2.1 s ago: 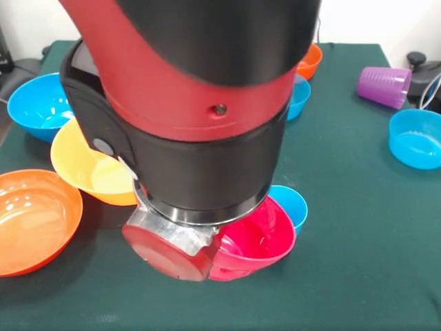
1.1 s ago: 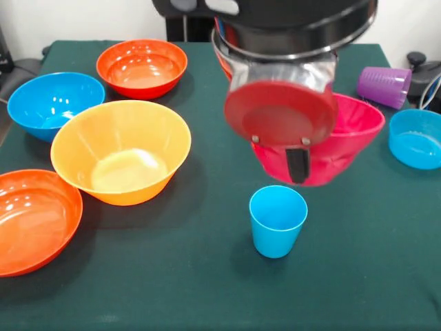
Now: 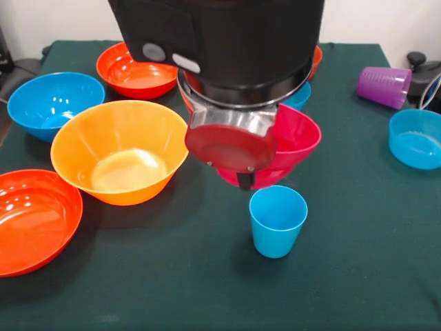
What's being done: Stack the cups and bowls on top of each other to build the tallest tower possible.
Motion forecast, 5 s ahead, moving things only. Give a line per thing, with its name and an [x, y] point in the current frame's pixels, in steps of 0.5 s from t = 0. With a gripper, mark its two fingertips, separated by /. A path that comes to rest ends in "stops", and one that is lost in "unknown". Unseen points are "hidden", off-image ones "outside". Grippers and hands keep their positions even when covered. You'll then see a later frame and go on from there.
pink bowl: [260, 143] [267, 138] [273, 116] [263, 114] [261, 116] [281, 114] [300, 122] [304, 141] [309, 155] [313, 160] [304, 186]
robot gripper: [249, 168]/[246, 185] [258, 164]/[254, 181] [262, 145]/[258, 162] [249, 143]/[245, 160] [248, 145]/[243, 161] [270, 143]/[266, 160] [290, 150]/[287, 167] [293, 170]/[290, 186] [296, 183]/[292, 200] [294, 185]/[290, 203] [281, 210]/[276, 229]

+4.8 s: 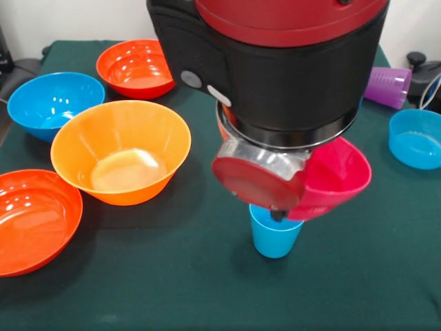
pink bowl: [306, 174] [302, 203] [291, 208] [260, 197] [250, 178] [277, 150] [301, 141] [315, 144] [319, 145] stops
robot gripper: [283, 199]/[278, 217] [278, 226]/[273, 246] [264, 231]/[258, 250] [237, 217]/[228, 240] [230, 196]/[219, 220] [258, 171]/[250, 194] [288, 165]/[281, 188] [302, 170]/[296, 190] [305, 172]/[298, 192] [304, 174]/[297, 194] [303, 175]/[296, 195]

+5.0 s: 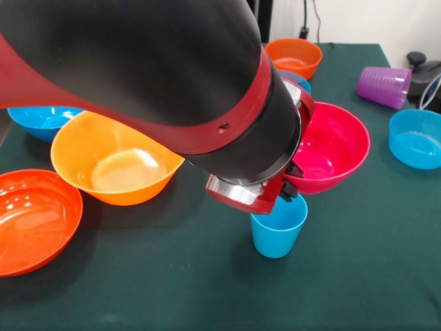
pink bowl: [317, 148] [316, 162] [313, 171] [289, 173] [262, 178] [261, 178] [271, 175] [279, 171] [283, 169] [284, 164] [284, 178]
robot gripper: [303, 175]/[296, 195] [301, 189]/[294, 209] [298, 197]/[291, 218] [272, 199]/[264, 219] [247, 206]/[238, 224] [248, 206]/[238, 224] [258, 203]/[248, 221] [268, 198]/[260, 217] [273, 194]/[267, 212] [276, 189]/[271, 208] [275, 201]/[270, 220]

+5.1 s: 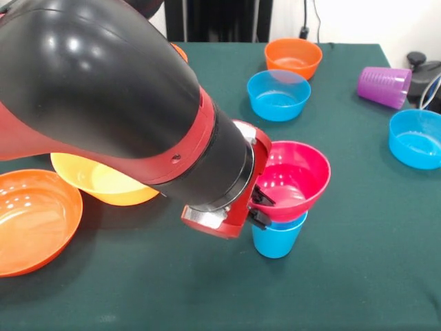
pink bowl: [284, 181] [282, 193] [276, 195] [269, 195] [272, 200] [275, 199] [268, 197] [253, 190] [246, 182] [252, 180] [265, 177]
robot gripper: [275, 204]/[269, 223] [272, 216]/[266, 235] [265, 218]/[260, 236] [260, 217]/[253, 235] [258, 223]/[250, 239] [261, 220]/[251, 237] [253, 216]/[243, 233] [237, 209]/[227, 225] [231, 202]/[221, 216] [236, 199]/[226, 213] [249, 197]/[239, 211]

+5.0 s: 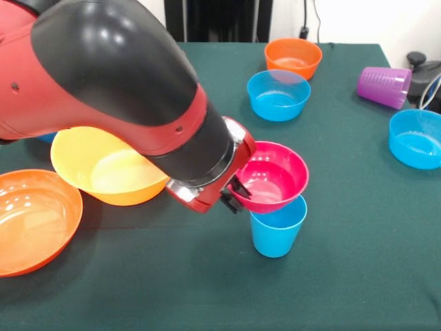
pink bowl: [267, 177] [293, 172] [315, 171] [318, 182] [305, 191] [292, 193] [283, 190] [281, 190] [282, 187] [292, 178] [294, 175]
robot gripper: [250, 197]/[240, 210] [276, 192]/[267, 205] [299, 191]/[291, 205] [300, 202]/[290, 217] [285, 209]/[274, 224] [271, 212]/[260, 228] [263, 210]/[251, 225] [261, 210]/[249, 224] [262, 206]/[251, 221] [273, 198]/[263, 211] [276, 194]/[266, 208]

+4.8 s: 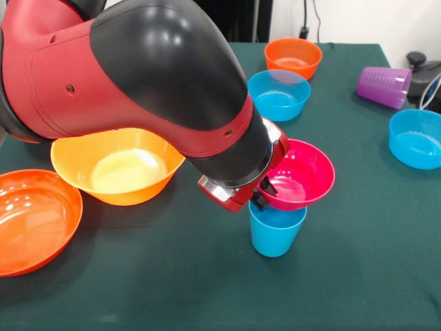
pink bowl: [295, 174] [293, 175] [291, 175] [292, 176] [291, 178] [288, 177] [282, 179] [276, 183] [276, 192] [278, 195] [283, 190]
robot gripper: [276, 194]/[267, 208] [275, 194]/[266, 208] [274, 194]/[265, 208] [274, 195]/[264, 209] [273, 197]/[263, 211] [268, 197]/[258, 210] [263, 199]/[252, 212] [257, 202]/[246, 215] [257, 211]/[246, 225] [259, 214]/[248, 228] [263, 210]/[252, 224]

